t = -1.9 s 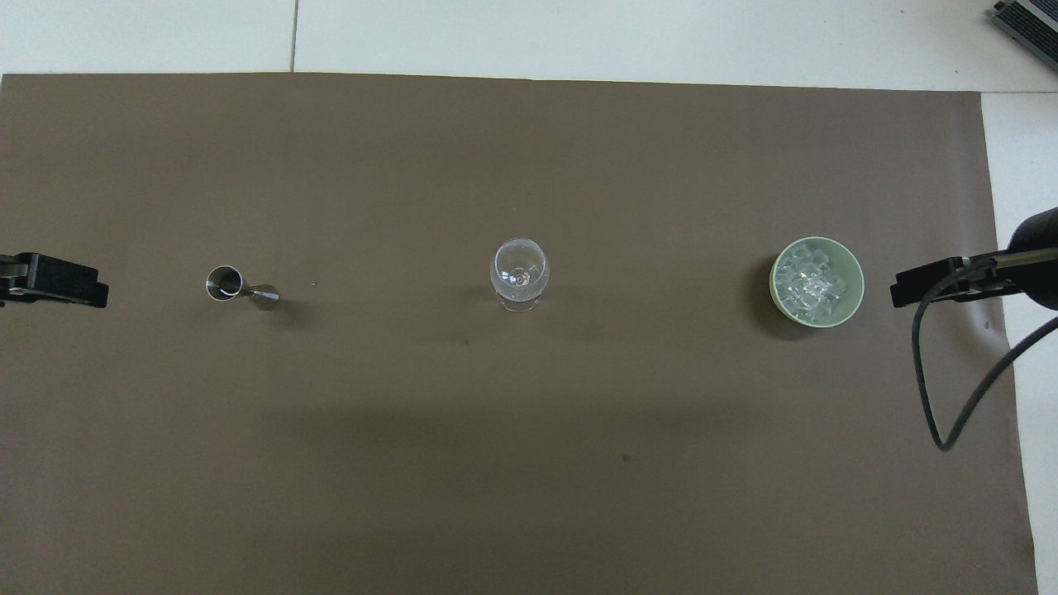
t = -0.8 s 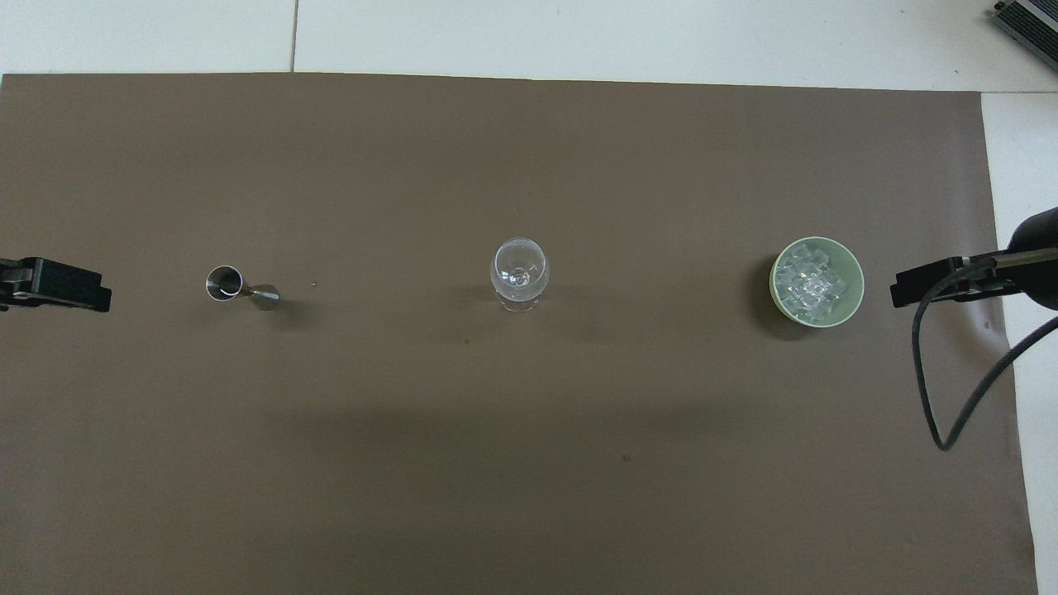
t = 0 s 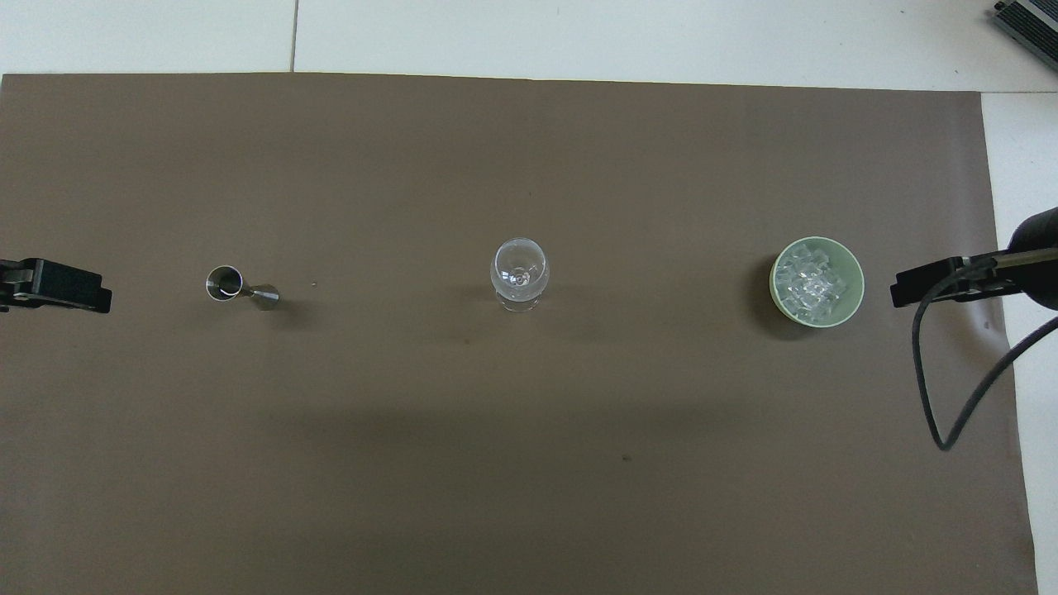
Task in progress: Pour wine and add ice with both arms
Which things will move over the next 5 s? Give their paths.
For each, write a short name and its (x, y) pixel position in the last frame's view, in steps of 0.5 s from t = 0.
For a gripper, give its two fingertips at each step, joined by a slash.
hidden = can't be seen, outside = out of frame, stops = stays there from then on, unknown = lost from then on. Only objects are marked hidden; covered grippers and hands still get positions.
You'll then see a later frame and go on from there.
robot's left gripper: (99, 301)/(4, 301) (104, 297)/(9, 307) (123, 293)/(43, 323) (121, 293)/(72, 350) (124, 296)/(109, 368) (149, 303)/(161, 372) (157, 305)/(187, 364) (178, 308)/(213, 357) (213, 297)/(250, 341) (228, 291)/(267, 330) (224, 281)/(267, 319)

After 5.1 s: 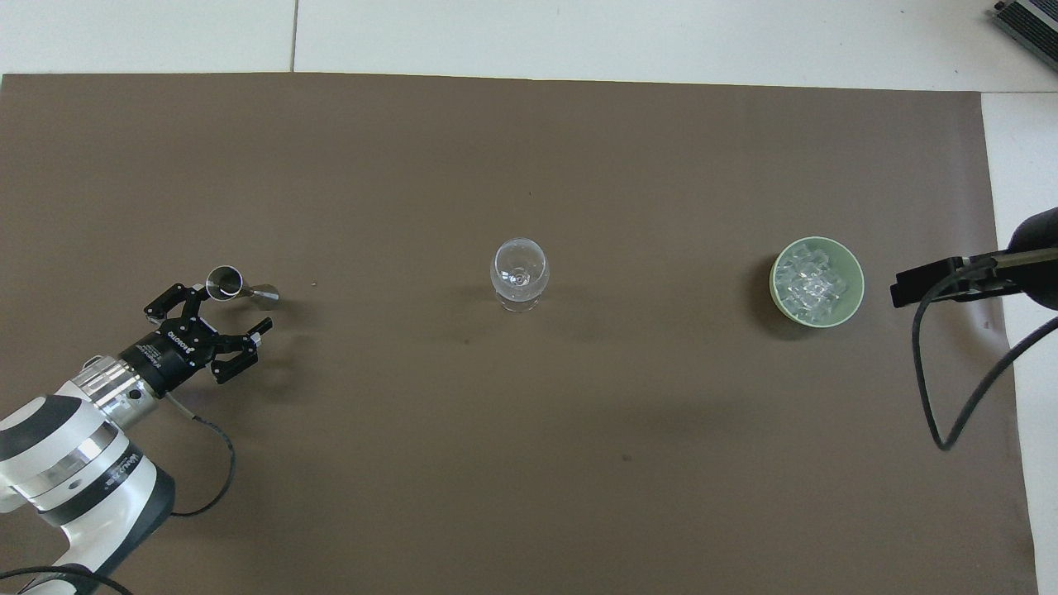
steel jigger: (241, 288) (241, 288) (241, 288) (241, 288) (244, 290) (245, 291) (242, 288) (243, 286) (242, 281) (249, 262) (279, 236)
robot's left gripper: (223, 280)/(266, 317) (234, 274)/(276, 308) (246, 277)/(272, 298) (246, 278)/(268, 296) (247, 280)/(262, 292) (248, 281)/(261, 291) (245, 277)/(258, 286) (247, 276)/(258, 284) (247, 274)/(258, 282) (249, 248)/(260, 256) (274, 223)/(286, 232)

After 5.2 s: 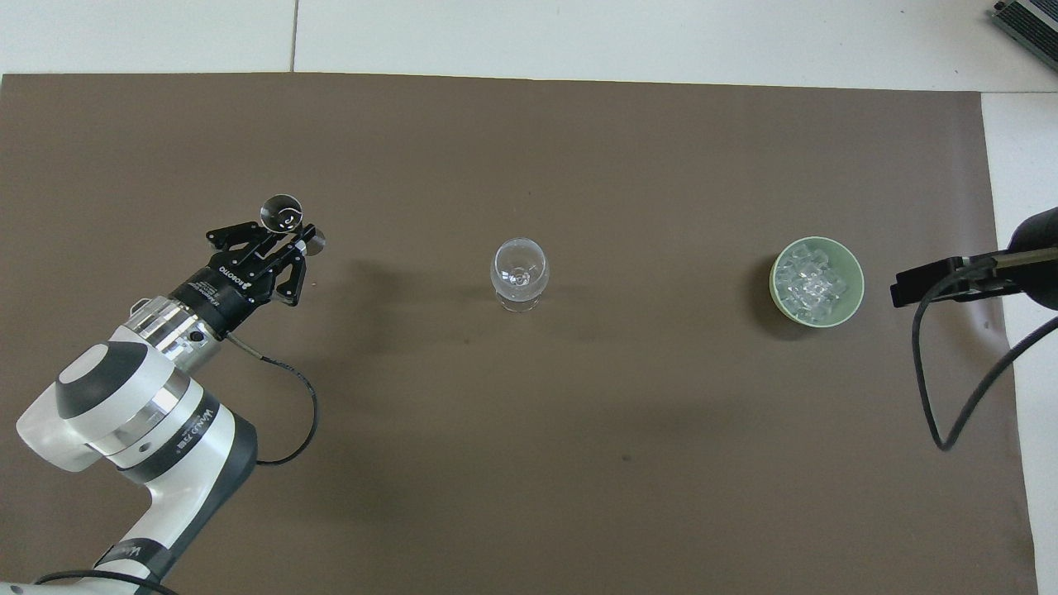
steel jigger: (293, 225) (363, 217) (423, 218) (456, 229) (470, 235) (480, 239) (485, 242) stops
robot's left gripper: (297, 216)/(309, 224) (361, 203)/(374, 212) (430, 211)/(443, 222) (453, 212)/(466, 224) (472, 219)/(484, 231) (479, 218)/(489, 232) stops

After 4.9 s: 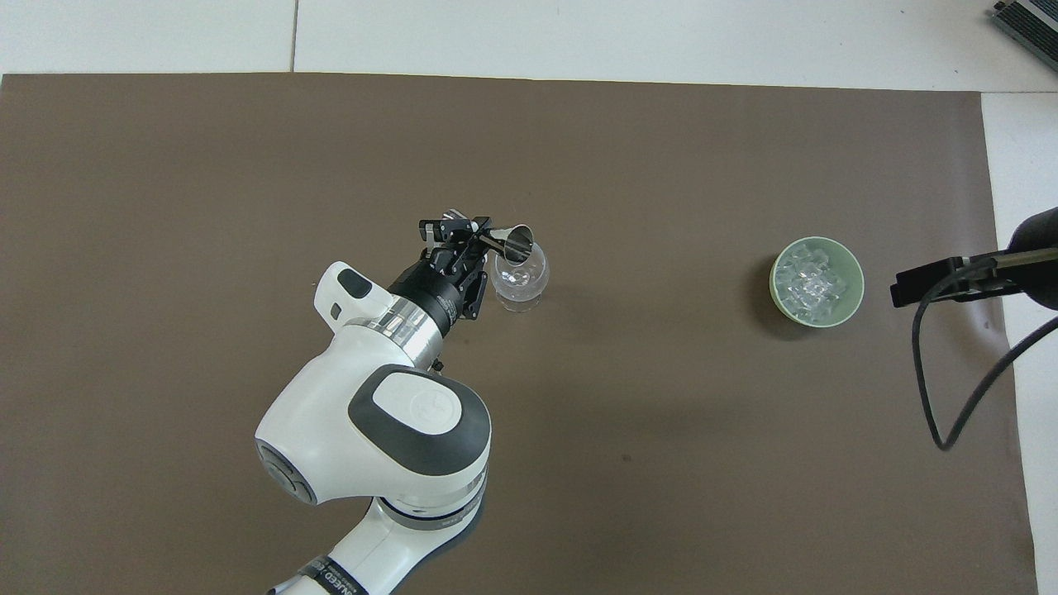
steel jigger: (489, 240) (489, 236) (487, 236) (485, 234) (482, 232) (480, 230) (478, 228) (474, 225) (473, 218) stops
robot's left gripper: (483, 217)/(487, 231) (483, 216)/(487, 230) (484, 216)/(486, 230) (482, 214)/(483, 227) (479, 212)/(480, 225) (478, 209)/(477, 222) (477, 208)/(476, 221) (473, 206)/(471, 219) (472, 198)/(469, 211) stops

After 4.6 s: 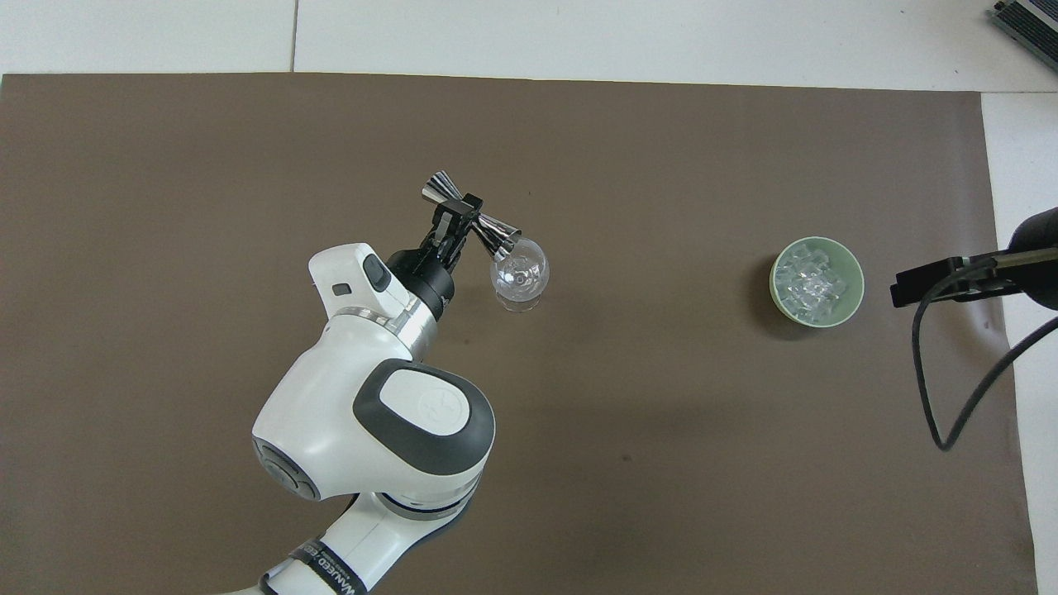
steel jigger: (473, 215) (476, 216) (478, 217) (479, 217) (475, 214) (461, 203) (443, 184) (389, 182) (332, 206) (283, 235) (245, 254)
robot's left gripper: (473, 196)/(470, 208) (476, 197)/(472, 209) (479, 197)/(475, 209) (479, 197)/(475, 209) (473, 199)/(471, 211) (455, 183)/(458, 198) (431, 168)/(442, 182) (378, 162)/(391, 175) (334, 197)/(347, 209) (285, 231)/(297, 241) (249, 243)/(261, 253)

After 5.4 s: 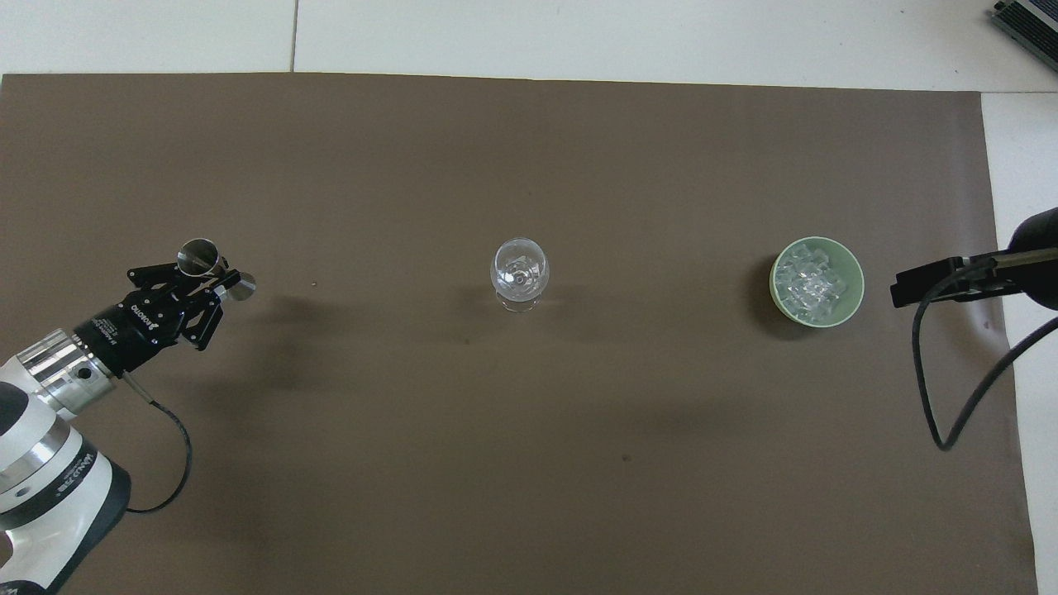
steel jigger: (217, 269) (220, 287) (223, 296) (222, 293) stops
robot's left gripper: (223, 262)/(233, 272) (229, 280)/(238, 290) (229, 290)/(237, 300) (229, 285)/(237, 295) (230, 273)/(238, 283) (232, 274)/(241, 284) (233, 275)/(242, 285) (228, 272)/(243, 290) (207, 265)/(244, 308) (178, 272)/(207, 325) (132, 269)/(149, 330)

